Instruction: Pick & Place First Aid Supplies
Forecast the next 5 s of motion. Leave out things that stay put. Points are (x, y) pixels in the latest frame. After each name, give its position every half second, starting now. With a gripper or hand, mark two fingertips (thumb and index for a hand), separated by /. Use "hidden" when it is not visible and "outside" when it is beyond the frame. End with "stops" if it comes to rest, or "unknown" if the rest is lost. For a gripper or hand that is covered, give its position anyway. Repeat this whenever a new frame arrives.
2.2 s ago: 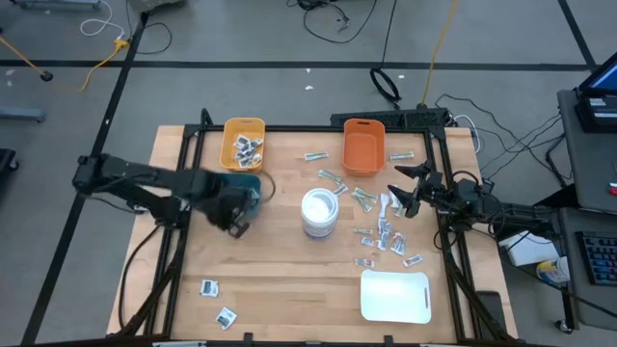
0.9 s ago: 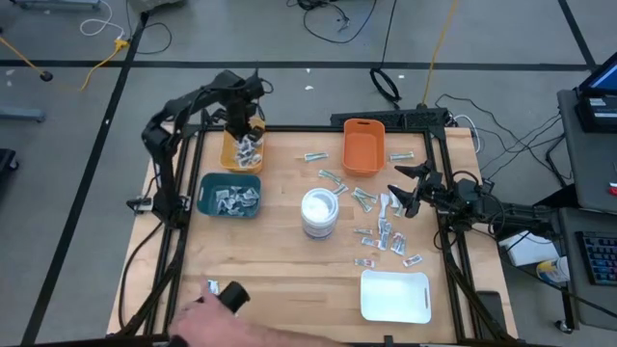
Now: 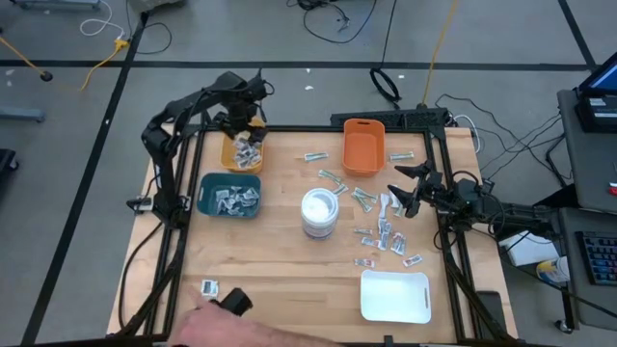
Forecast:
robot's left gripper: (234, 142)/(251, 148) (230, 161)/(250, 170) (218, 211)/(238, 220) (205, 251)/(225, 260) (193, 274)/(215, 280) (200, 282)/(220, 287) (209, 287)/(227, 292) (218, 292)/(226, 295) (225, 288)/(225, 288) (227, 260)/(228, 261) (232, 225)/(233, 225)

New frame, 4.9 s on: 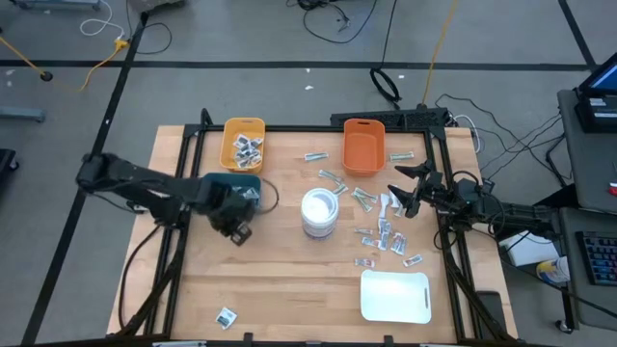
human hand: outside outside (197, 339)/(174, 320) (216, 308)/(196, 286) outside outside outside outside outside outside outside
robot's left gripper: (231, 233)/(232, 234) (233, 195)/(234, 195) (238, 154)/(238, 154) (242, 152)/(243, 152) (234, 147)/(246, 153) (239, 180)/(249, 198) (233, 231)/(235, 254) (222, 270)/(225, 295) (215, 294)/(221, 320) (220, 300)/(226, 325) (227, 306)/(230, 328)

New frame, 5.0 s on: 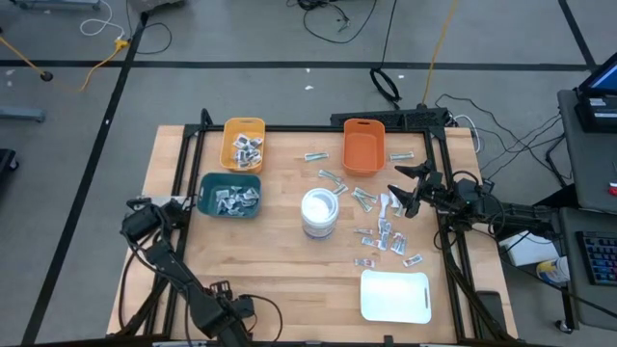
white square packet: hidden hidden hidden (227, 242) (236, 203) (245, 164) (249, 151) stops
robot's left gripper: (227, 306)/(230, 328) (231, 314)/(231, 317) (224, 286)/(224, 287) (234, 223)/(233, 223) (238, 166)/(238, 167) (240, 141)/(240, 141) (248, 140)/(248, 142) (250, 127)/(260, 143) (240, 111)/(254, 122) (225, 132)/(236, 142) (223, 142)/(231, 150)

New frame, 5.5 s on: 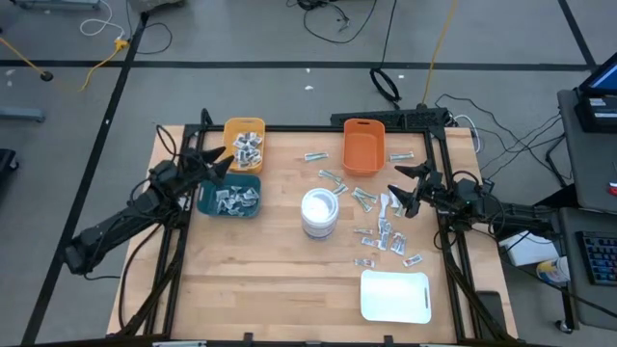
robot's right gripper: (389, 184)/(396, 167) (389, 184)/(396, 167) (389, 184)/(396, 167) (389, 184)/(396, 167) (390, 184)/(396, 167) (390, 183)/(396, 167) (385, 189)/(394, 174) (382, 206)/(390, 190) (364, 177)/(371, 160) (335, 148)/(340, 131) (324, 149)/(327, 133)

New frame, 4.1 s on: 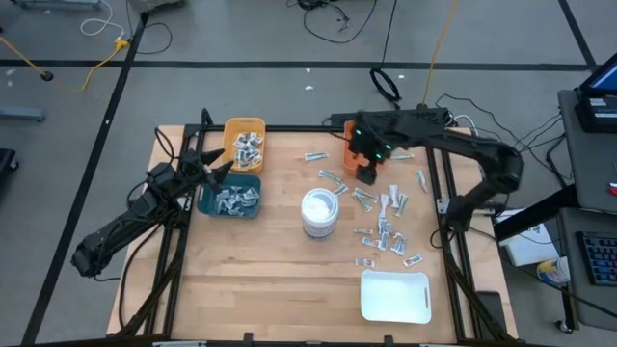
green and white sachet: (316, 156) (316, 156) (316, 156) (316, 156) (318, 155) (326, 151) (345, 151) (365, 173) hidden (391, 276) (390, 290)
robot's right gripper: (357, 171)/(364, 154) (330, 146)/(334, 128) (323, 152)/(326, 135) (321, 155)/(323, 144) (323, 152)/(323, 152) (332, 142)/(332, 141) (357, 149)/(357, 149) (381, 195)/(381, 195) (402, 246)/(402, 246) (403, 279)/(403, 279) (402, 291)/(403, 288)

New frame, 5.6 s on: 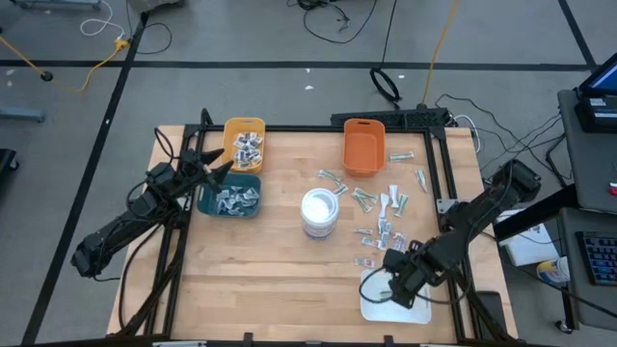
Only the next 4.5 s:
green and white sachet: (401, 156) (401, 156) hidden (401, 156) (401, 156) (403, 157) (405, 158) (405, 160) (411, 162) (408, 171)
robot's right gripper: (397, 288)/(402, 272) (390, 248)/(396, 236) (388, 195)/(396, 185) (402, 156)/(414, 152) (399, 144)/(409, 147) (407, 149)/(415, 152) (408, 152)/(414, 155) (408, 156)/(408, 156) (414, 153)/(414, 153) (412, 162)/(412, 162)

